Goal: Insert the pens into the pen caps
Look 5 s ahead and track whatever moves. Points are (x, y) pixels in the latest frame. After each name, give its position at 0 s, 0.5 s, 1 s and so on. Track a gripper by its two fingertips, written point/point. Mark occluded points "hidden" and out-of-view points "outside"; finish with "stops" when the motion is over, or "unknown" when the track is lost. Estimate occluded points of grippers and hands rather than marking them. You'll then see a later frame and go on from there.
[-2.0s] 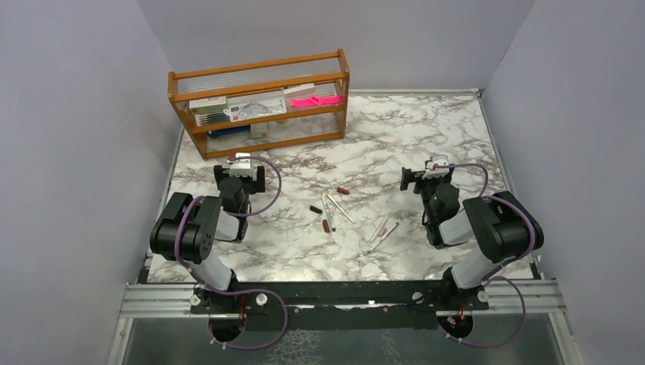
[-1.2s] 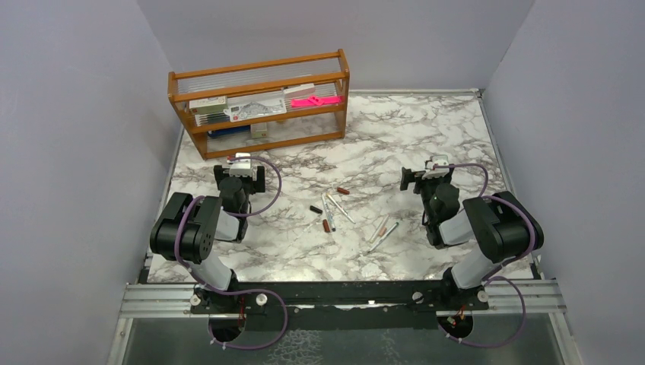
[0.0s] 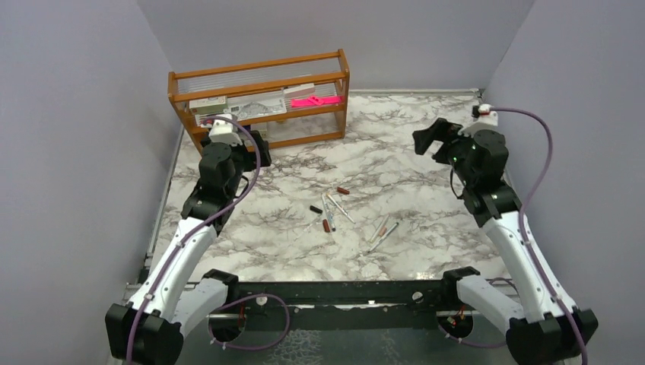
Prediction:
white pen with yellow end: (341, 209) (341, 209) (341, 209) (341, 209) (342, 205) (344, 200) (335, 193) (330, 188) (329, 187) (325, 186) (329, 183)
robot's left gripper: (236, 145)/(267, 142) (257, 163)/(258, 163) (260, 174)/(288, 174) (271, 175)/(291, 176) (268, 183)/(288, 183) (264, 183)/(289, 182) (301, 177)/(315, 176) (315, 171)/(323, 170) (325, 167)/(326, 167) (315, 178)/(315, 178) (327, 171)/(327, 172)
robot's right gripper: (416, 132)/(445, 138) (428, 164)/(429, 164) (376, 195)/(393, 192) (344, 207)/(355, 201) (342, 217)/(352, 211) (352, 214)/(354, 213) (337, 197)/(338, 196) (332, 193)/(333, 192) (332, 192)/(335, 190) (345, 195)/(359, 190) (360, 187)/(362, 195)

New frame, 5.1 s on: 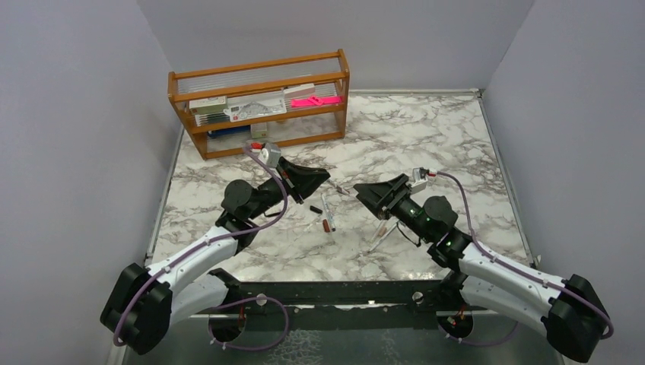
white pen with yellow end: (331, 182) (336, 170) (337, 169) (337, 167) (338, 168) (343, 168) (359, 167) (356, 178) hidden (350, 211) (350, 211)
red-brown pen cap: (343, 191) (343, 191) (343, 191) (343, 191) (343, 191) hidden (343, 191) hidden (343, 191) (353, 163) (367, 134)
robot's left gripper: (328, 171)/(328, 171) (332, 159)/(333, 160) (335, 161)/(335, 161) (335, 161)/(335, 162) (336, 168)/(337, 169) (341, 161)/(352, 186) (354, 182)/(356, 201) (359, 184)/(360, 191) (360, 188)/(360, 188) (357, 177)/(357, 177) (337, 163)/(345, 170)
robot's right gripper: (356, 185)/(357, 194) (350, 179)/(350, 187) (344, 171)/(342, 180) (348, 162)/(343, 171) (349, 159)/(348, 161) (356, 146)/(356, 146) (360, 152)/(361, 151) (347, 168)/(348, 166) (344, 169)/(346, 167) (362, 160)/(363, 160) (361, 169)/(370, 168)

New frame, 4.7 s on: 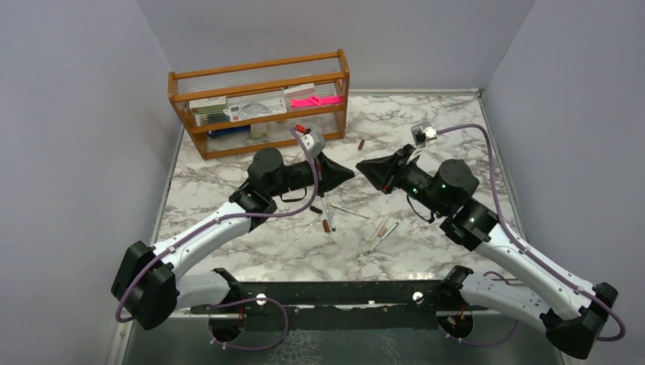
white pen with yellow end: (350, 211) (350, 211) (350, 211) (350, 211) (350, 211) (350, 211) (350, 210) (348, 209) (347, 208) (331, 206) (312, 204)
red-brown pen cap: (361, 144) (371, 126) (371, 126) (376, 139) (378, 152) hidden (378, 154) stops
robot's left gripper: (354, 172)/(354, 172) (330, 158)/(342, 166) (322, 163)/(337, 172) (315, 173)/(330, 182) (310, 178)/(325, 187) (312, 183)/(330, 192) (302, 169)/(319, 167) (298, 175)/(313, 172) (298, 177)/(312, 173) (305, 179)/(317, 174) (309, 185)/(317, 180)
robot's right gripper: (358, 163)/(361, 161) (384, 143)/(396, 147) (356, 105)/(372, 107) (365, 125)/(370, 126) (378, 147)/(382, 147) (369, 151)/(385, 150) (346, 199)/(360, 191) (345, 215)/(357, 206) (345, 207)/(346, 206) (335, 200)/(336, 199) (313, 206)/(314, 205)

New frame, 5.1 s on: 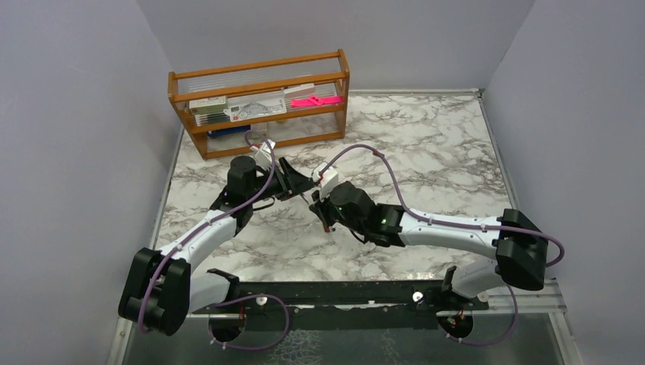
white pen with yellow end: (309, 205) (307, 201) (311, 195) hidden (311, 187) (326, 180) (344, 174) hidden (326, 176) (315, 173) (311, 175)
robot's left gripper: (311, 185)/(317, 182) (312, 186)/(313, 186) (306, 170)/(307, 170) (319, 173)/(319, 175) (319, 176)/(320, 178) (321, 158)/(332, 182) (337, 180)/(339, 198) (340, 196)/(340, 197) (334, 187)/(335, 187) (322, 181)/(322, 182) (315, 188)/(315, 188)
robot's right gripper: (311, 206)/(312, 205) (308, 202)/(310, 200) (328, 204)/(340, 203) (320, 187)/(312, 201) (317, 184)/(315, 185) (331, 193)/(330, 193) (335, 172)/(337, 171) (327, 187)/(329, 185) (360, 165)/(379, 157) (360, 158)/(377, 152) (364, 156)/(379, 151)

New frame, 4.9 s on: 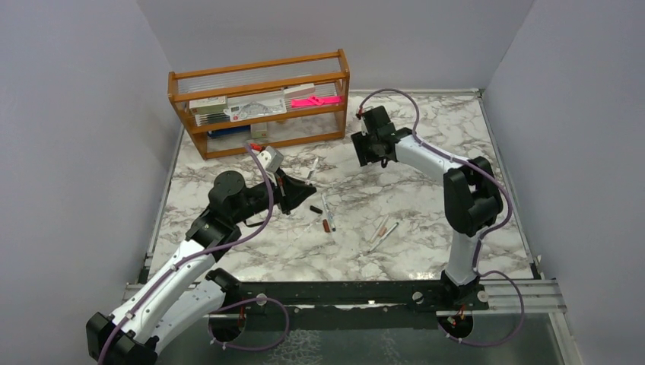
white pen with yellow end: (310, 174) (312, 176) (313, 177) (317, 178) (327, 180) (346, 186) (350, 189) (354, 191) stops
robot's left gripper: (315, 187)/(315, 188) (317, 189)/(317, 190) (317, 190)/(317, 190) (320, 192)/(320, 192) (333, 188)/(334, 188) (354, 192)/(354, 192) (361, 195)/(361, 196) stops
robot's right gripper: (362, 160)/(378, 155) (366, 156)/(381, 151) (368, 157)/(375, 154) (372, 170)/(373, 169) (366, 164)/(367, 163) (365, 153)/(365, 153) stops

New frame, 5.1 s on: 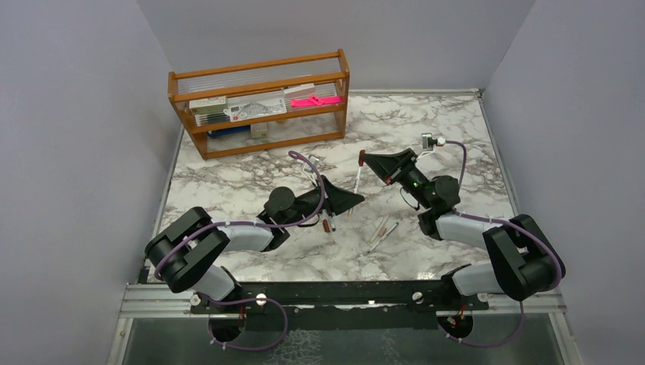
white pen with yellow end: (356, 189) (357, 188) (357, 188) (362, 183) (364, 178) (366, 173) (346, 161) hidden hidden hidden (300, 179)
red-brown pen cap: (362, 158) (362, 158) (361, 162) (366, 160) (369, 158) (371, 154) (350, 143) hidden hidden hidden (301, 163)
robot's left gripper: (363, 196)/(364, 196) (364, 196)/(365, 196) (365, 194)/(365, 194) (370, 185)/(370, 186) (374, 182)/(375, 182) (378, 182)/(378, 182) (353, 163)/(354, 163) (295, 176)/(296, 176) (298, 181)/(300, 181) (297, 182)/(301, 182) (293, 162)/(297, 161)
robot's right gripper: (363, 155)/(363, 155) (362, 156)/(362, 156) (363, 160)/(363, 160) (366, 160)/(366, 159) (371, 159)/(371, 158) (376, 164)/(376, 161) (382, 183)/(385, 180) (380, 187)/(387, 188) (375, 185)/(384, 185) (345, 211)/(357, 207) (327, 213)/(338, 209)

